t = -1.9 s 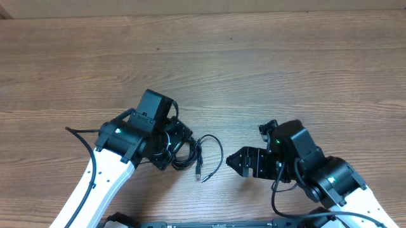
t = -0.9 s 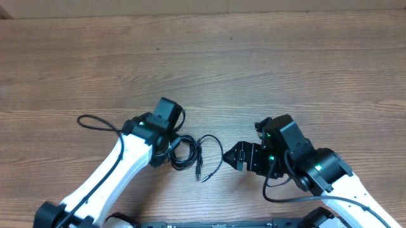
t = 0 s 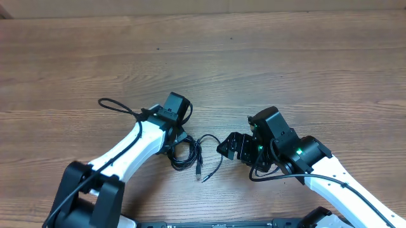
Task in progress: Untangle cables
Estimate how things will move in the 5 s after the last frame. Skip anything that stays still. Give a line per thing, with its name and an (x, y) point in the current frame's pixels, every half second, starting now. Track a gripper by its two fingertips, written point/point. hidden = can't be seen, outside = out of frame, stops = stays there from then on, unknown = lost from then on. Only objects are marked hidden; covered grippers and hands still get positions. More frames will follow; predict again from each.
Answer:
tangled black cable bundle: (192, 154) (194, 152) (195, 150) (197, 148) (197, 149) (198, 147) (197, 147) (195, 149) (188, 160) (180, 159) (171, 163)
robot's left gripper: (165, 142)/(171, 138) (167, 144)/(167, 144) (174, 138)/(174, 138) (183, 135)/(183, 135) (185, 136)/(185, 136) (186, 137)/(187, 137) (181, 135)/(181, 135) (173, 118)/(173, 118) (167, 118)/(169, 117) (160, 126)/(176, 114) (161, 137)/(170, 130)
robot's right gripper: (219, 150)/(242, 159) (220, 148)/(243, 158) (209, 153)/(228, 163) (200, 159)/(215, 176) (198, 156)/(203, 165) (201, 158)/(202, 160) (202, 158)/(202, 158) (210, 165)/(210, 165) (224, 166)/(224, 166) (214, 153)/(214, 153) (201, 154)/(201, 154)

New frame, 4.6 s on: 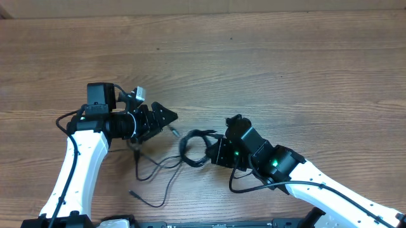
tangled black cable bundle: (179, 158) (171, 162) (170, 159) (171, 161) (174, 165) (176, 165) (177, 166) (177, 166) (172, 167) (164, 169) (163, 168)
robot's left gripper: (162, 128)/(176, 116) (160, 138)/(169, 132) (167, 137)/(175, 135) (173, 150)/(179, 148) (171, 145)/(176, 144) (164, 147)/(172, 146) (154, 150)/(164, 146) (152, 150)/(163, 145) (150, 152)/(166, 145) (161, 150)/(170, 148) (164, 149)/(171, 148)
robot's right gripper: (208, 152)/(208, 152) (200, 154)/(200, 154) (198, 149)/(198, 149) (197, 149)/(197, 149) (196, 149)/(196, 149) (203, 149)/(210, 152) (195, 146)/(203, 149) (188, 150)/(192, 152) (186, 146)/(186, 146) (176, 148)/(176, 148) (174, 146)/(174, 146)

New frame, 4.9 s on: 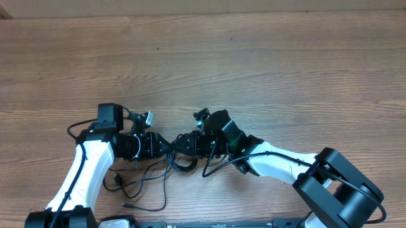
tangled black cable bundle: (163, 168) (162, 168) (163, 166) (163, 164) (164, 162) (165, 162) (165, 162) (165, 162) (169, 158) stops
robot's left gripper: (164, 149)/(171, 148) (166, 155)/(173, 154) (169, 155)/(171, 155) (169, 156)/(170, 156) (171, 155)/(171, 155) (173, 156)/(173, 156) (173, 156)/(173, 156) (173, 157)/(173, 157) (174, 154)/(174, 154) (171, 147)/(171, 146) (170, 149)/(170, 149)
robot's right gripper: (175, 147)/(175, 147) (170, 140)/(170, 140) (170, 143)/(171, 143) (173, 142)/(182, 145) (167, 148)/(178, 149) (171, 142)/(178, 142) (172, 143)/(177, 143) (172, 143)/(172, 143) (177, 133)/(177, 132) (192, 130)/(197, 132) (175, 148)/(185, 147)

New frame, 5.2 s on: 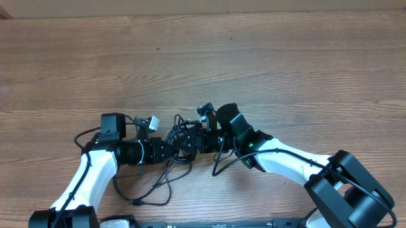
tangled black cable bundle: (169, 158) (171, 156) (172, 155) (173, 154) (170, 142) (167, 130) (164, 118) (194, 109) (210, 109) (217, 115) (219, 123)
robot's left gripper: (176, 151)/(176, 151) (180, 150)/(180, 150) (180, 150)/(181, 150) (180, 150)/(180, 150) (172, 153)/(172, 153) (176, 156)/(176, 156) (154, 122)/(154, 122) (182, 120)/(182, 120) (205, 118)/(205, 118) (216, 122)/(216, 122) (207, 134)/(207, 134)
robot's right gripper: (175, 143)/(186, 142) (177, 139)/(184, 138) (176, 136)/(178, 135) (176, 134)/(176, 134) (209, 105)/(209, 105) (245, 102)/(245, 102) (304, 111)/(305, 114) (279, 135)/(285, 141) (251, 158)/(262, 154) (230, 152)/(242, 148) (218, 155)/(219, 155)

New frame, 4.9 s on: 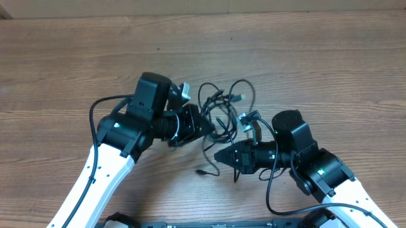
tangled black cable bundle: (221, 120) (210, 135) (224, 148) (223, 146) (224, 146) (219, 143) (219, 141) (224, 143) (230, 144) (229, 142) (218, 136)
robot's left gripper: (213, 127)/(213, 127) (196, 143)/(196, 143) (208, 146)/(209, 146) (209, 144)/(210, 144) (213, 146)/(213, 146) (211, 146)/(211, 146) (176, 130)/(176, 130) (204, 132)/(204, 132) (220, 142)/(220, 142) (220, 145)/(221, 145) (190, 130)/(190, 130)
robot's right gripper: (216, 156)/(216, 156) (232, 148)/(245, 145) (226, 144)/(238, 143) (214, 131)/(222, 137) (212, 125)/(215, 129) (214, 129)/(214, 129) (215, 129)/(215, 129) (218, 129)/(221, 132) (220, 127)/(223, 130) (222, 128)/(222, 128) (232, 119)/(232, 119)

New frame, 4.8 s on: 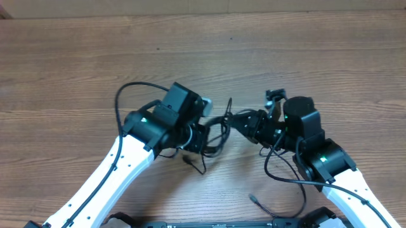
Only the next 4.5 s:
tangled black cable bundle: (224, 139) (209, 130) (210, 130) (212, 130) (212, 130) (212, 130) (211, 131) (213, 132) (221, 133) (223, 136)
robot's left gripper: (205, 140)/(205, 140) (192, 131)/(192, 131) (201, 131)/(202, 131) (201, 132)/(202, 132) (201, 133)/(201, 133) (201, 133)/(201, 133) (199, 134)/(199, 134) (199, 134)/(199, 134) (194, 133)/(194, 133) (202, 138)/(202, 138)
robot's right gripper: (230, 120)/(230, 120) (233, 117)/(235, 119) (213, 125)/(219, 127) (209, 121)/(216, 122) (205, 117)/(211, 118) (202, 115)/(208, 116) (198, 117)/(203, 117) (206, 112)/(206, 112) (253, 85)/(253, 85) (288, 99)/(295, 108)

